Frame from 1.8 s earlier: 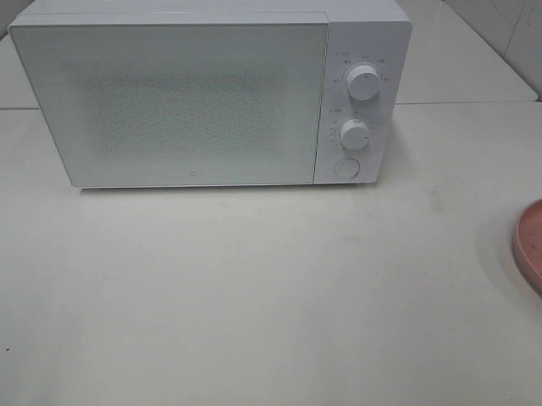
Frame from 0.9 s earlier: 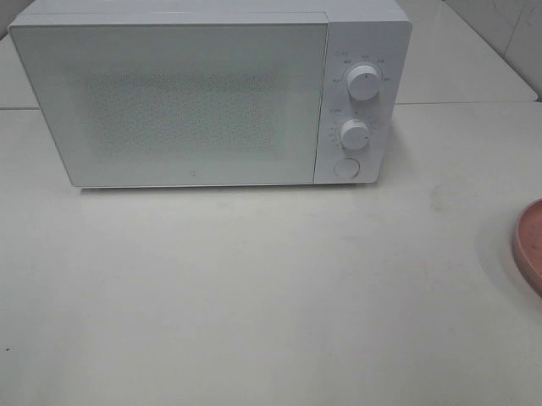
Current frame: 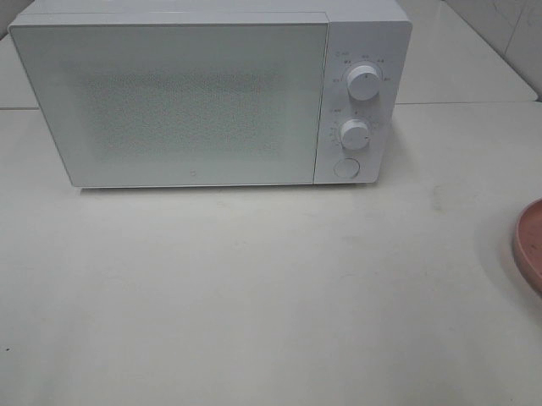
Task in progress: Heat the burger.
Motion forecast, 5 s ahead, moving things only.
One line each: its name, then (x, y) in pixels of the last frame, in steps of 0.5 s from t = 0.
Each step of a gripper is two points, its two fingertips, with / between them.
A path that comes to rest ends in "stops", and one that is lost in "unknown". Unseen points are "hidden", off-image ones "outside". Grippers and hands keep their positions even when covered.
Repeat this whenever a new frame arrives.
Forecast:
black robot gripper: outside (532, 156)/(536, 153) (509, 148)/(514, 144) (486, 140)/(492, 136) (462, 145)/(469, 141) (438, 170)/(445, 168) (414, 195)/(420, 195) (369, 190)/(376, 190) (374, 178)/(381, 179) (379, 188)/(384, 192) (381, 213)/(382, 220)

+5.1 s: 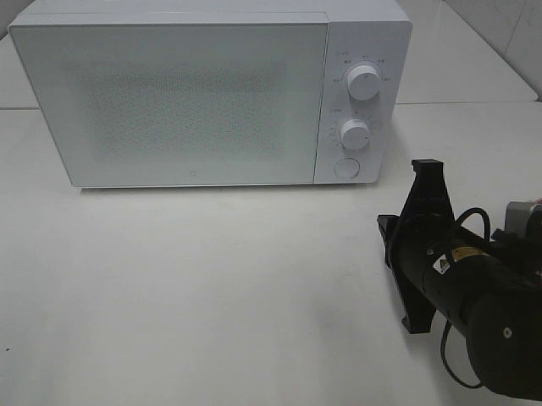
white microwave door: (180, 104) (180, 104) (180, 104) (180, 104) (180, 104) (180, 104) (180, 104) (180, 104) (180, 104) (174, 120) (141, 168)
black robot gripper: (381, 218)/(382, 225) (375, 195)/(376, 201) (345, 194)/(346, 200) (344, 187)/(345, 194) (344, 181)/(345, 187) (343, 170)/(344, 176) (337, 167)/(338, 173) (341, 164)/(342, 170) stops

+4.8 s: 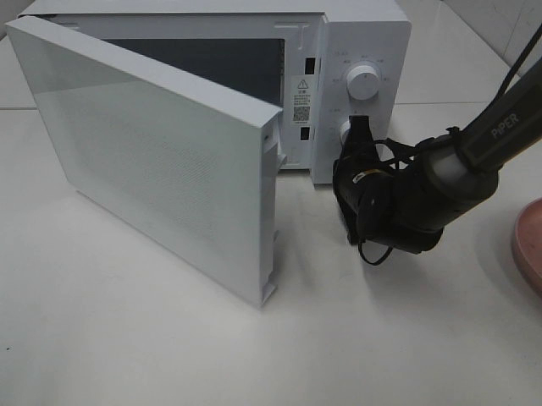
white microwave door: (155, 156) (121, 184) (100, 201) stops
black robot gripper: (343, 165)/(344, 171) (343, 164)/(344, 170) (346, 166)/(347, 172) (354, 181)/(356, 187) (366, 211)/(370, 217) (402, 246)/(407, 251) (468, 261)/(476, 263) (524, 244)/(533, 244) (539, 247)/(540, 247) (535, 240)/(540, 240) (529, 227)/(540, 227)

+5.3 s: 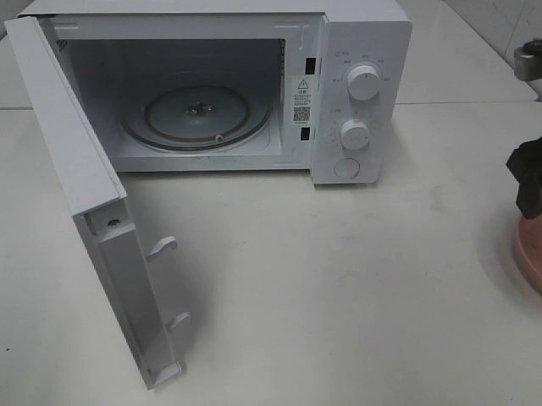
pink plate: (540, 251) (540, 251) (540, 251) (540, 251) (540, 251) (540, 250) (540, 244) (540, 232) (540, 218) (539, 215) (529, 217)
black robot gripper: (528, 218)/(540, 218) (515, 245)/(540, 242) (510, 265)/(540, 260) (504, 279)/(540, 269) (507, 285)/(539, 272) (524, 284)/(536, 273) (534, 284)/(540, 275) (537, 278)/(540, 269) (533, 272)/(540, 262) (528, 274)/(534, 262) (514, 270)/(520, 256)

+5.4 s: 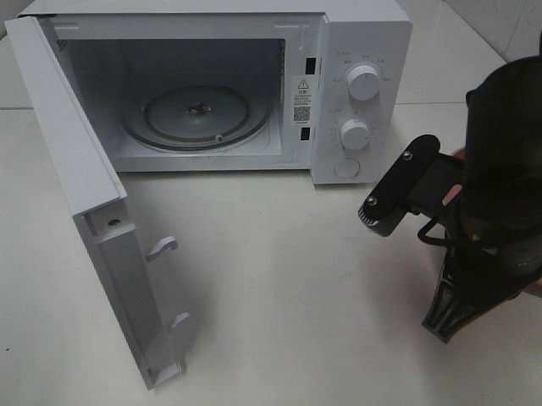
pink plate: (521, 218) (468, 217) (412, 230) (356, 239) (328, 234) (307, 209) (290, 180) (285, 195) (282, 198) (260, 196) (238, 184)
burger: hidden (474, 167) (418, 180) (340, 183) (299, 183) (280, 162) (263, 134) (258, 154) (254, 157) (232, 157) (214, 148)
black robot gripper: (503, 266)/(508, 251) (467, 251)/(473, 231) (430, 265)/(435, 241) (382, 271)/(386, 248) (362, 260)/(367, 237) (345, 230)/(348, 210) (340, 198)/(346, 179) (343, 212)/(348, 195) (346, 213)/(351, 195) (320, 210)/(325, 192) (290, 196)/(295, 178)

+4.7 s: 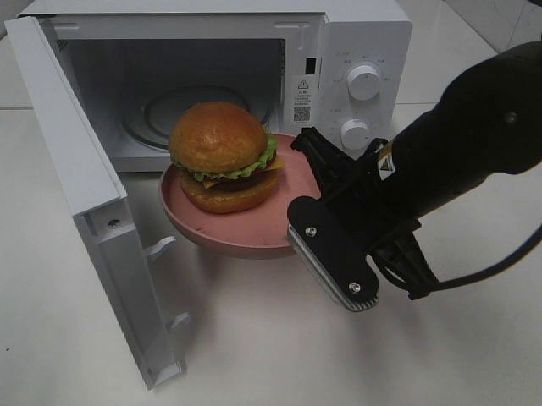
pink plate: (252, 195) (229, 178) (207, 166) (196, 148) (186, 127) (187, 114) (203, 109) (211, 108) stops
burger: (224, 157) (207, 143) (188, 133) (181, 114) (176, 92) (179, 81) (194, 78) (200, 76) stops
black robot gripper: (310, 209)/(315, 191) (278, 188)/(283, 171) (248, 171)/(252, 155) (230, 150)/(234, 136) (214, 128)/(218, 115) (209, 117)/(213, 104) (216, 114)/(220, 102) (220, 111)/(222, 98) (229, 122)/(231, 90) (252, 137)/(254, 95) (275, 149)/(279, 104)

